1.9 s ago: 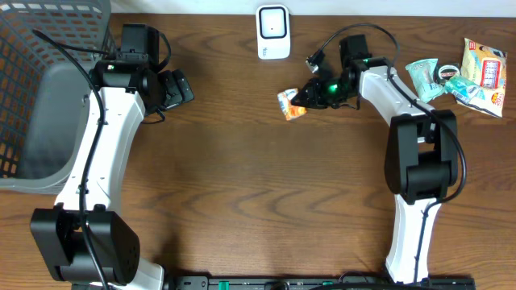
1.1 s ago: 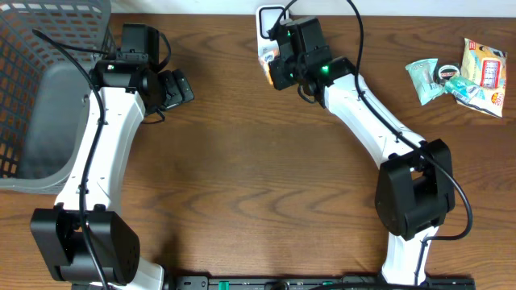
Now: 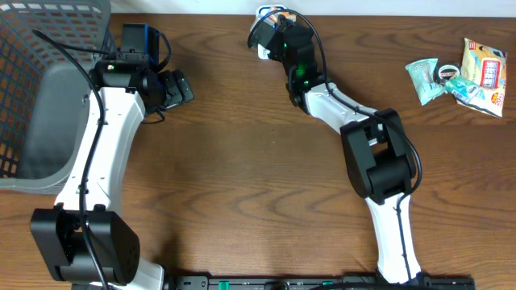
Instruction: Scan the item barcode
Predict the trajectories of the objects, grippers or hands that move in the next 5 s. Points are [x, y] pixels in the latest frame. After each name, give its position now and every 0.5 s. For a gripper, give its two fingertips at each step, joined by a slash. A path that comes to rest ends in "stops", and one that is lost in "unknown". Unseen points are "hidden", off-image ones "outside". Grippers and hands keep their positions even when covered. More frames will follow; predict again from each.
small orange and white packet: [279, 19] [282, 21] hidden hidden [416, 38] hidden hidden hidden [416, 39] stops
robot's right gripper: [279, 19]/[279, 19] [281, 21]/[281, 21] [300, 16]/[300, 16] [414, 40]/[433, 38] [414, 47]/[455, 45] [365, 44]/[412, 33] [363, 108]/[409, 96] [366, 157]/[412, 145] [363, 182]/[407, 171] [361, 188]/[405, 176] [363, 188]/[407, 177]

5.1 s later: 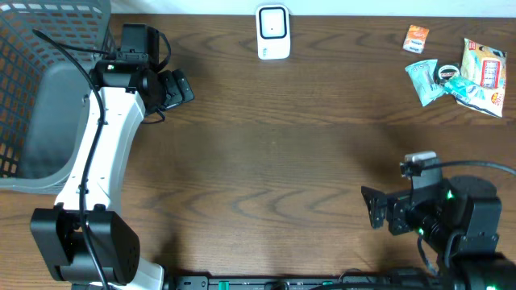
robot's right gripper: [364, 189]/[408, 178] [364, 192]/[408, 180] [361, 185]/[406, 173] [365, 184]/[411, 174] [363, 177]/[406, 168] [364, 170]/[409, 161] [366, 168]/[411, 160] stops

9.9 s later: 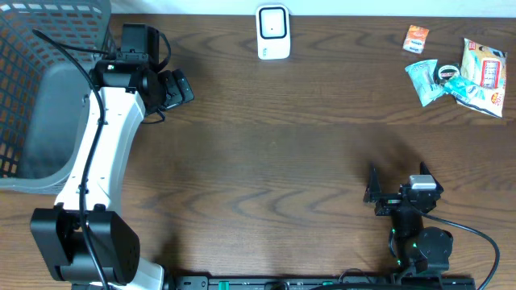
robot's left gripper: [142, 107]/[182, 93] [142, 107]/[182, 93] [142, 107]/[181, 93] [141, 129]/[180, 116] [145, 146]/[185, 138] [152, 158]/[190, 151] [148, 157]/[187, 153] [139, 158]/[180, 156] [133, 164]/[175, 161] [132, 161]/[174, 159] [134, 166]/[175, 163]

